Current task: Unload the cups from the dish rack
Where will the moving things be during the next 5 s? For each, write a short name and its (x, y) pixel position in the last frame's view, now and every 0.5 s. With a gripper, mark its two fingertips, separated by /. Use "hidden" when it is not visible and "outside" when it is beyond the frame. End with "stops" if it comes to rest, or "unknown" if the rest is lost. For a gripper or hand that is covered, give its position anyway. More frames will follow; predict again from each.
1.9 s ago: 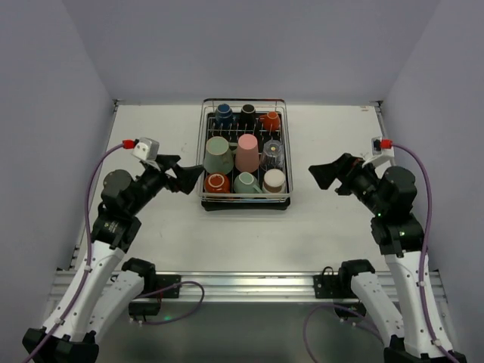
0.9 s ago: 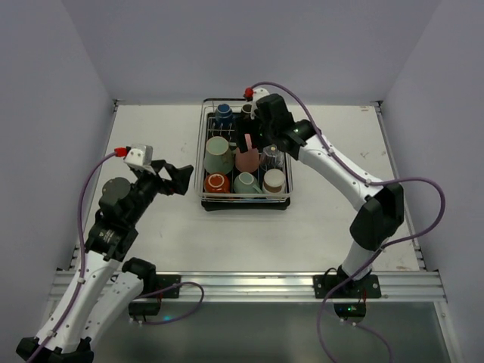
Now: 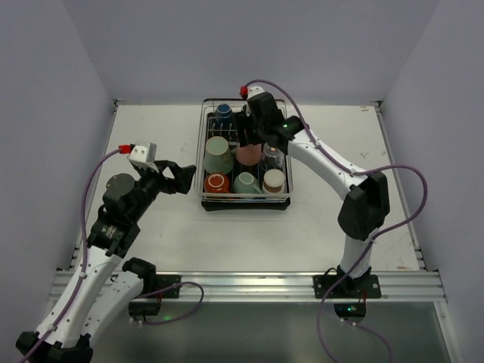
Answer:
pink tumbler: (248, 147) (262, 131) (236, 153) (200, 95) (146, 114) (142, 146) (140, 155) (139, 154) hidden (139, 154) (139, 154)
robot's left gripper: (169, 162)/(195, 167) (200, 155)/(216, 161) (216, 159)/(221, 164) (204, 110)/(205, 110) (147, 101)/(147, 101) (152, 151)/(153, 151) (151, 155)/(154, 155) (136, 155)/(156, 151) (166, 121)/(195, 122) (205, 137)/(230, 145) (207, 144)/(231, 152)
robot's right gripper: (241, 137)/(258, 132) (268, 127)/(285, 125) (247, 145)/(254, 146) (237, 152)/(246, 155) (259, 176)/(276, 174) (261, 187)/(279, 184) (257, 187)/(276, 184) (251, 185)/(271, 181) (259, 180)/(279, 176) (268, 186)/(289, 182) (268, 188)/(288, 184)

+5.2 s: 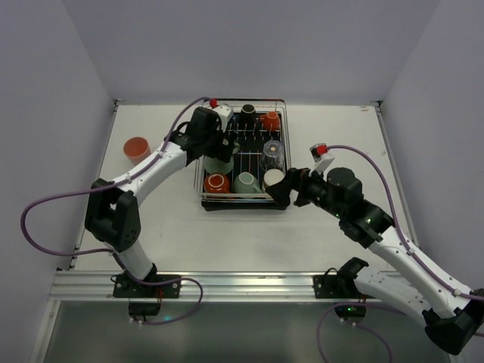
large green mug: (219, 155) (219, 154) (227, 152) (236, 151) (258, 143) (306, 128) (326, 132) (317, 142) stops
robot's left gripper: (207, 145)/(231, 154) (208, 145)/(228, 152) (200, 129)/(220, 133) (220, 149)/(230, 151) (218, 151)/(225, 157) (185, 149)/(209, 159) (177, 177)/(203, 186) (181, 182)/(206, 191) (184, 180)/(209, 189) (225, 153)/(249, 161) (260, 146)/(284, 156)
robot's right gripper: (267, 188)/(288, 184) (263, 186)/(283, 183) (245, 166)/(258, 163) (238, 160)/(244, 156) (239, 160)/(239, 160) (292, 115)/(293, 115) (315, 128)/(317, 128) (307, 144)/(308, 144) (304, 142)/(314, 141) (309, 123)/(334, 127) (304, 167)/(323, 171)

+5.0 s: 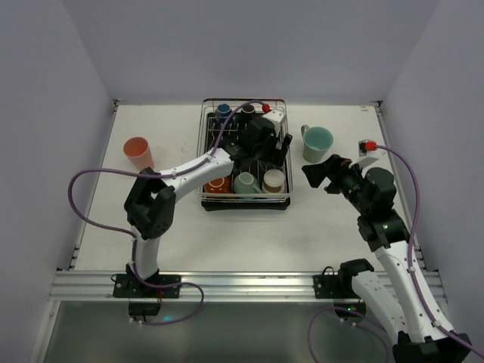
clear glass mug: (272, 155) (269, 152) (255, 144) (249, 158) (267, 150) (314, 127) (345, 143) (350, 151) stops
robot's left gripper: (262, 146)/(285, 155) (263, 147)/(281, 155) (237, 134)/(256, 138) (241, 150)/(249, 152) (244, 152)/(249, 153) (207, 162)/(228, 171) (192, 184)/(216, 194) (192, 185)/(216, 195) (207, 174)/(230, 186) (256, 172)/(279, 186) (264, 173)/(285, 185)
robot's right gripper: (304, 167)/(323, 170) (302, 167)/(320, 170) (282, 163)/(292, 165) (261, 164)/(266, 163) (256, 160)/(256, 160) (325, 121)/(326, 121) (351, 140)/(351, 140) (339, 150)/(340, 150) (340, 138)/(354, 143) (328, 154)/(343, 163) (309, 168)/(323, 171)

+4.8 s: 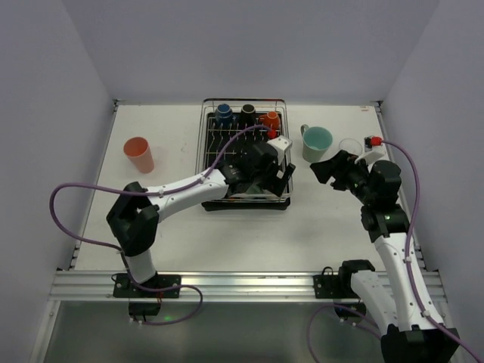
cream and brown cup: (274, 181) (274, 181) (266, 164) (273, 170) (310, 160) (351, 173) (363, 183) stops
robot's left gripper: (263, 172)/(286, 185) (267, 169)/(284, 179) (253, 154)/(269, 162) (258, 165)/(270, 171) (220, 165)/(243, 177) (202, 181)/(227, 195) (206, 184)/(230, 200) (211, 186)/(235, 201) (231, 171)/(258, 178) (236, 184)/(262, 182) (237, 187)/(263, 185)
robot's right gripper: (312, 165)/(327, 169) (306, 168)/(319, 170) (291, 174)/(296, 173) (270, 185)/(270, 184) (298, 159)/(299, 159) (349, 181)/(350, 181) (354, 184)/(356, 185) (351, 168)/(371, 177) (317, 169)/(339, 174) (300, 186)/(318, 186) (297, 190)/(314, 187)

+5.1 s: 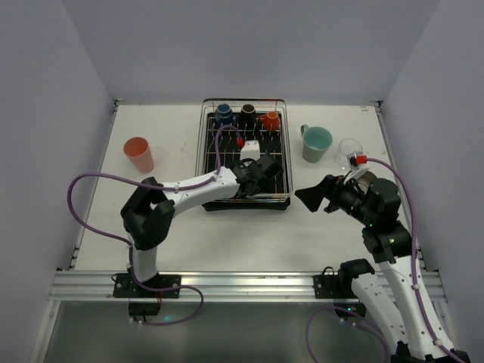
small green mug: hidden hidden hidden hidden (254, 163) (260, 163) (270, 163) (295, 166) (325, 187) (330, 189) (332, 187)
robot's left gripper: (237, 187)/(263, 184) (241, 184)/(261, 183) (239, 181)/(259, 181) (235, 176)/(255, 175) (240, 163)/(259, 163) (253, 165)/(268, 170) (256, 168)/(271, 174) (216, 153)/(245, 160) (192, 177)/(221, 185) (193, 178)/(221, 184) (198, 181)/(225, 186)
robot's right gripper: (296, 191)/(313, 188) (295, 193)/(312, 189) (293, 191)/(308, 188) (285, 185)/(298, 185) (280, 165)/(287, 169) (264, 160)/(266, 164) (265, 156)/(265, 156) (294, 149)/(294, 150) (318, 178)/(319, 178) (320, 182)/(321, 182) (323, 180)/(327, 181)

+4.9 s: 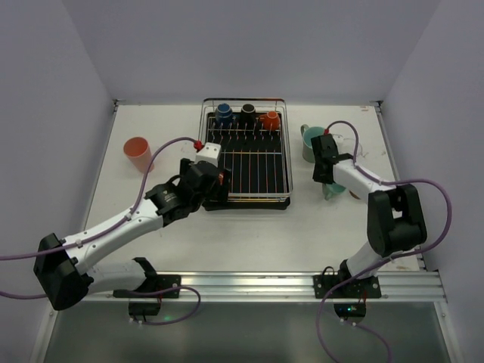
round orange mug: (217, 185) (217, 185) hidden hidden hidden (236, 157) (252, 168) (256, 169) (259, 170) (288, 188) (313, 219)
robot's left gripper: (197, 180)/(224, 186) (199, 181)/(227, 187) (205, 175)/(233, 180) (205, 181)/(231, 183) (208, 181)/(232, 182) (221, 155)/(244, 156) (244, 161)/(258, 168) (249, 161)/(259, 171) (245, 162)/(257, 176) (208, 155)/(232, 165) (187, 166)/(215, 174)
robot's right gripper: (324, 179)/(325, 180) (318, 181)/(329, 183) (312, 162)/(335, 169) (302, 164)/(325, 169) (297, 166)/(319, 169) (280, 159)/(291, 161) (263, 159)/(263, 160) (258, 160)/(257, 161) (258, 166)/(258, 166) (278, 181)/(278, 181) (305, 213)/(306, 214)

